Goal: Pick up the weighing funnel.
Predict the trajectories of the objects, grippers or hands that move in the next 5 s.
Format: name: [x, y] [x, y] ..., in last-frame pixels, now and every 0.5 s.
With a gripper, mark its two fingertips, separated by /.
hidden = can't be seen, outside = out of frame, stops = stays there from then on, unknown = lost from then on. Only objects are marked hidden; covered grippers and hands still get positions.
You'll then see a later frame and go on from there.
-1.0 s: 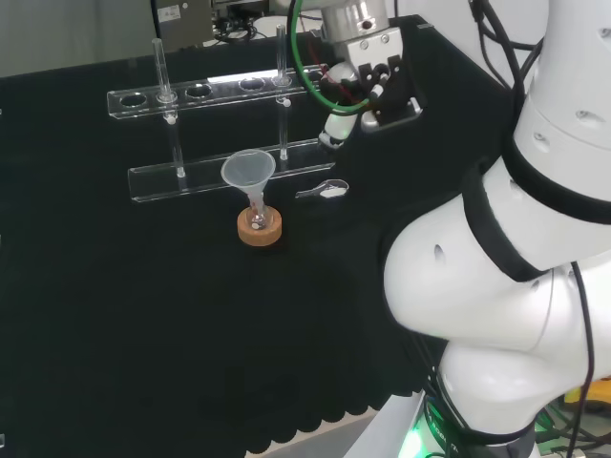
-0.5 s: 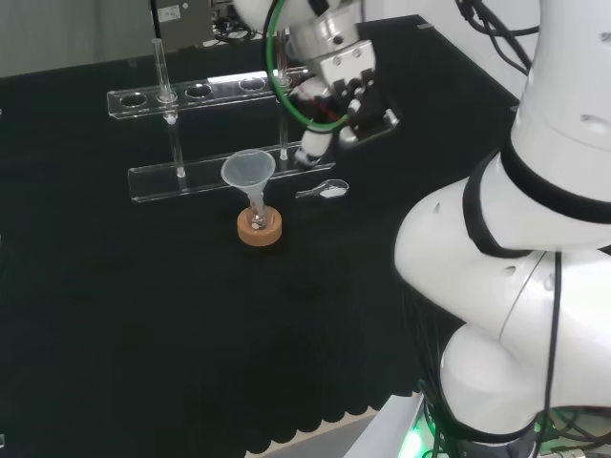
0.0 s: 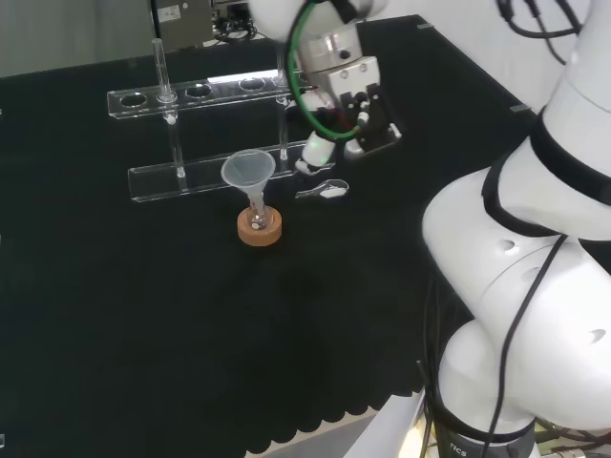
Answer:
white and black robot gripper: [301, 173]/[287, 113] [315, 171]/[305, 111] [325, 179]/[314, 125] [338, 181]/[327, 131] [339, 184]/[327, 136] [336, 190]/[324, 145] [337, 194]/[326, 150] [335, 196]/[324, 154] [332, 203]/[322, 163] [332, 206]/[321, 168] [333, 207]/[323, 169]

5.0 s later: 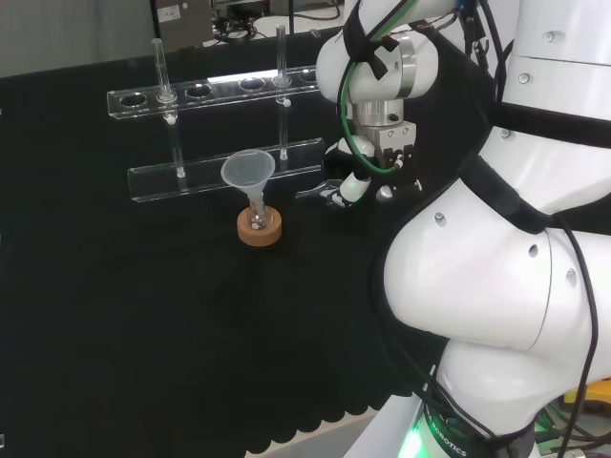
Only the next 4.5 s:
glass weighing funnel with white powder: [325, 189] [325, 189] [325, 189] [325, 189] [325, 189] [325, 189] [322, 191] [324, 191] [326, 185] [330, 173]
white and black robot gripper: [333, 207]/[323, 169] [331, 209]/[320, 171] [330, 210]/[320, 173] [331, 210]/[321, 173] [327, 210]/[318, 173] [328, 210]/[319, 173] [327, 209]/[320, 175] [328, 207]/[324, 179] [330, 202]/[327, 174] [334, 189]/[330, 160]

